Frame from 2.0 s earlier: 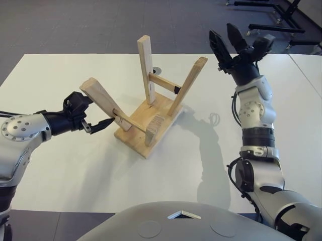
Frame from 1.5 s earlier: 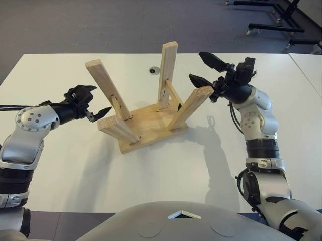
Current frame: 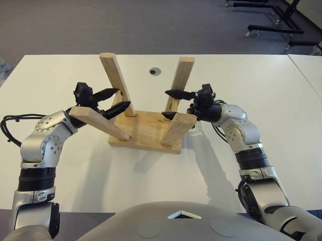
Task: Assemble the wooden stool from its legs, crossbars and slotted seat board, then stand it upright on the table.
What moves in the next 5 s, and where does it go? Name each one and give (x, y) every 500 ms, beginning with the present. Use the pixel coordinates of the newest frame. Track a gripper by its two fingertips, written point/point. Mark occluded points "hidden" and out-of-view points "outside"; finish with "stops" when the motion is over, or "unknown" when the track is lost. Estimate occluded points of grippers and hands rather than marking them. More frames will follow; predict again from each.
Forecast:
wooden stool: (146, 111) (150, 111) (150, 111) (150, 111) (152, 111) (155, 113) (153, 136) (150, 146) (139, 138) stops
left gripper: (119, 89)/(131, 102) (99, 65)/(112, 79) (85, 116)/(99, 135) (120, 120)/(126, 143) (128, 128)/(133, 148) (130, 136)/(135, 146) (128, 153)/(131, 160) (125, 156)/(129, 157) (111, 149)/(115, 148) (108, 155)/(111, 161) (82, 149)/(84, 158)
right gripper: (165, 92)/(162, 113) (216, 35)/(223, 55) (227, 92)/(214, 106) (189, 128)/(185, 149) (175, 127)/(173, 147) (174, 135)/(175, 144) (182, 148)/(180, 154) (181, 148)/(178, 148) (182, 128)/(179, 126) (179, 127)/(176, 123) (200, 106)/(206, 116)

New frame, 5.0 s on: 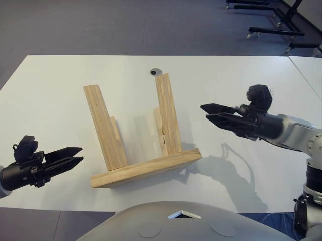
wooden stool: (139, 139) (139, 139) (139, 139) (139, 139) (141, 139) (142, 140) (143, 138) (144, 128) (144, 118) (153, 115) (174, 122)
left gripper: (82, 149)/(84, 158) (87, 152)/(89, 164) (91, 155)/(95, 170) (95, 161)/(97, 178) (106, 171)/(107, 189) (112, 175)/(116, 193) (115, 173)/(121, 191) (108, 157)/(113, 168) (101, 142)/(105, 145) (104, 136)/(108, 134) (122, 144)/(127, 141)
right gripper: (200, 106)/(206, 116) (199, 120)/(201, 137) (197, 134)/(197, 157) (198, 138)/(197, 159) (187, 144)/(189, 167) (184, 146)/(185, 170) (185, 145)/(184, 167) (189, 137)/(188, 150) (193, 128)/(191, 134) (206, 124)/(203, 123) (233, 124)/(230, 123)

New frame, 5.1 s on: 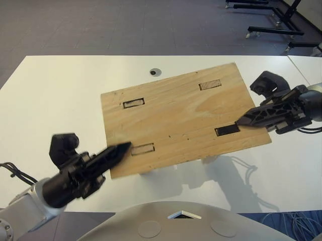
wooden stool: (179, 123) (160, 133) (153, 127) (143, 127) (131, 128) (132, 130) (123, 130) (123, 130) (120, 127) (131, 104) (147, 83)
left gripper: (126, 146)/(131, 143) (114, 130)/(119, 126) (98, 124)/(102, 119) (90, 130)/(95, 127) (78, 135)/(84, 135) (64, 125)/(84, 140) (45, 122)/(57, 129) (49, 123)/(64, 135) (60, 126)/(76, 140) (91, 110)/(106, 122) (118, 89)/(131, 100)
right gripper: (238, 124)/(235, 123) (216, 149)/(213, 149) (214, 117)/(213, 114) (210, 114)/(208, 113) (207, 112)/(204, 111) (206, 115)/(203, 112) (199, 122)/(201, 127) (193, 116)/(190, 136) (179, 110)/(171, 140) (180, 91)/(168, 115) (192, 71)/(178, 91)

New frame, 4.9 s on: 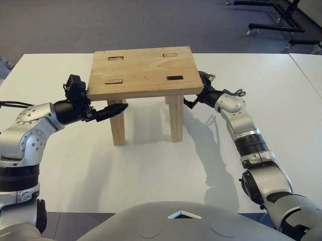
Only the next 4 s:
wooden stool: (145, 85) (157, 72) (159, 68) (160, 70) (159, 70) (159, 70) (158, 68) (157, 65) (157, 65)
left gripper: (115, 93)/(128, 104) (129, 73)/(142, 83) (124, 67)/(138, 79) (102, 68)/(119, 81) (77, 49)/(102, 57) (61, 16)/(101, 18) (78, 39)/(111, 42) (81, 32)/(115, 36) (83, 27)/(119, 33)
right gripper: (189, 73)/(176, 93) (205, 62)/(187, 82) (221, 54)/(197, 74) (233, 46)/(206, 65) (242, 35)/(208, 48) (242, 27)/(200, 34) (223, 37)/(184, 46) (227, 29)/(187, 37) (237, 22)/(196, 27)

